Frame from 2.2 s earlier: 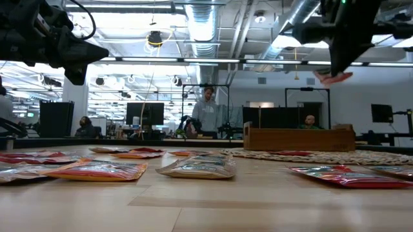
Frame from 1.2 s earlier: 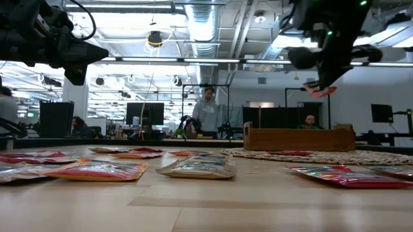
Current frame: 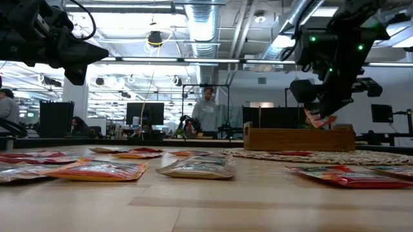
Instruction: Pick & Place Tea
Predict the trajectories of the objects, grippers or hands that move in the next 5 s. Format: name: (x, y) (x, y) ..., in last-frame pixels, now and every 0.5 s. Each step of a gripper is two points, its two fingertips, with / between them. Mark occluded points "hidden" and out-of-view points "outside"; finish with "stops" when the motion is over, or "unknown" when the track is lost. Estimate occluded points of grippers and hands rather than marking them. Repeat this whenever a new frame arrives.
orange tea packet: (319, 119) (319, 123) (319, 126) (319, 126) (318, 127) (318, 127) (319, 128) (318, 133) stops
robot's left gripper: (107, 52)/(107, 52) (107, 52)/(107, 52) (107, 52)/(107, 52) (107, 52)/(107, 52) (107, 52)/(107, 52) (107, 52)/(107, 52) (107, 50)/(107, 50) (107, 50)/(107, 50) (107, 51)/(107, 51) (107, 51)/(107, 51) (102, 30)/(102, 30)
robot's right gripper: (323, 117)/(323, 117) (321, 123)/(321, 123) (321, 124)/(321, 124) (319, 125)/(323, 125) (320, 126)/(328, 125) (313, 122)/(325, 120) (317, 125)/(329, 123) (318, 116)/(329, 113) (300, 108)/(309, 109) (295, 80)/(303, 86) (328, 65)/(333, 68)

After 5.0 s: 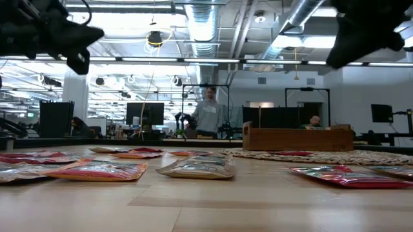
robot's left gripper: (102, 30)/(102, 30) (113, 10)/(113, 10) (169, 14)/(169, 14) (187, 12)/(187, 12) (177, 27)/(177, 27) (201, 35)/(201, 35) (202, 40)/(202, 40) (203, 49)/(203, 49) (202, 50)/(202, 50) (203, 48)/(203, 48) (205, 42)/(205, 42)
robot's right gripper: (328, 65)/(333, 68) (350, 63)/(350, 63) (355, 80)/(355, 81) (348, 53)/(348, 53) (352, 23)/(352, 24) (352, 22)/(352, 23) (352, 22)/(352, 22) (352, 21)/(352, 22) (355, 23)/(355, 24) (361, 26)/(361, 27) (361, 26)/(361, 27)

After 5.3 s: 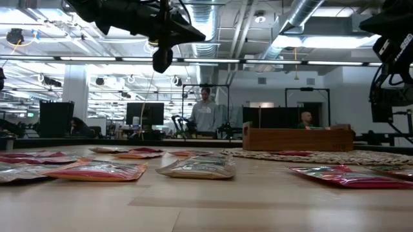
robot's left gripper: (206, 36)/(206, 36) (207, 30)/(207, 30) (219, 50)/(219, 50) (226, 86)/(226, 86) (223, 104)/(223, 104) (234, 104)/(234, 104) (237, 102)/(237, 102) (231, 106)/(231, 105) (219, 115)/(235, 103) (201, 121)/(219, 108) (183, 129)/(200, 122)

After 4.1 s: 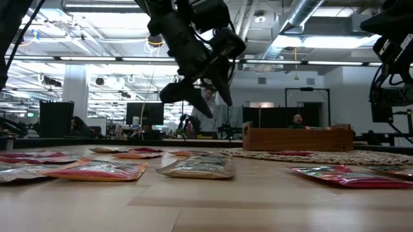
robot's left gripper: (212, 118)/(229, 106) (195, 124)/(213, 113) (185, 129)/(202, 122) (194, 127)/(212, 119) (193, 126)/(211, 120) (199, 125)/(226, 109) (191, 127)/(220, 115) (183, 144)/(212, 137) (181, 156)/(211, 151) (186, 155)/(214, 149) (186, 155)/(214, 150)

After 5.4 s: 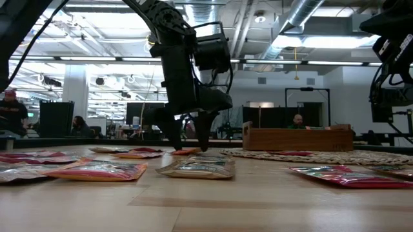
orange and red tea packet: (188, 151) (190, 151) (190, 150) (196, 140) (234, 94) (269, 53) (275, 46) (280, 41) (283, 37) (279, 42) (271, 49)
robot's left gripper: (181, 154)/(203, 153) (183, 153)/(200, 153) (187, 153)/(196, 153) (195, 147)/(197, 147) (240, 87)/(242, 86) (270, 52)/(272, 51) (276, 43)/(278, 41) (278, 42)/(280, 40) (283, 35)/(285, 33) (277, 41)/(279, 40) (272, 45)/(274, 44)
robot's right gripper: (362, 27)/(361, 27) (362, 27)/(361, 27) (362, 27)/(361, 27) (362, 27)/(361, 27) (362, 27)/(361, 27) (363, 24)/(362, 24) (362, 16)/(361, 18) (360, 5)/(354, 27) (338, 2)/(338, 23) (299, 17)/(303, 33) (296, 18)/(299, 32)

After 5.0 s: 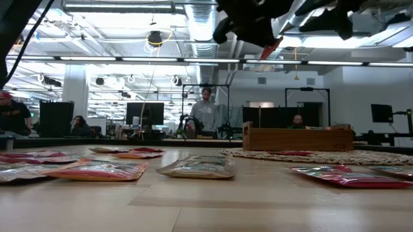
orange and red tea packet: (271, 49) (275, 41) (267, 52) (268, 51) (268, 51) (268, 51) (269, 51) (270, 50) (294, 61) (318, 73) (320, 91)
robot's left gripper: (272, 45)/(274, 44) (277, 37)/(278, 37) (273, 48)/(274, 48) (273, 47)/(274, 47) (274, 45)/(275, 46) (274, 45)/(275, 46) (275, 45)/(276, 46) (273, 45)/(278, 46) (253, 33)/(263, 43) (241, 66)/(254, 69) (231, 78)/(245, 80)
robot's right gripper: (296, 18)/(299, 32) (290, 32)/(293, 48) (286, 32)/(289, 49) (278, 41)/(282, 57) (278, 41)/(282, 56) (277, 43)/(278, 48) (277, 45)/(277, 45) (278, 45)/(278, 45) (291, 57)/(291, 57) (324, 62)/(324, 62) (319, 83)/(319, 83)

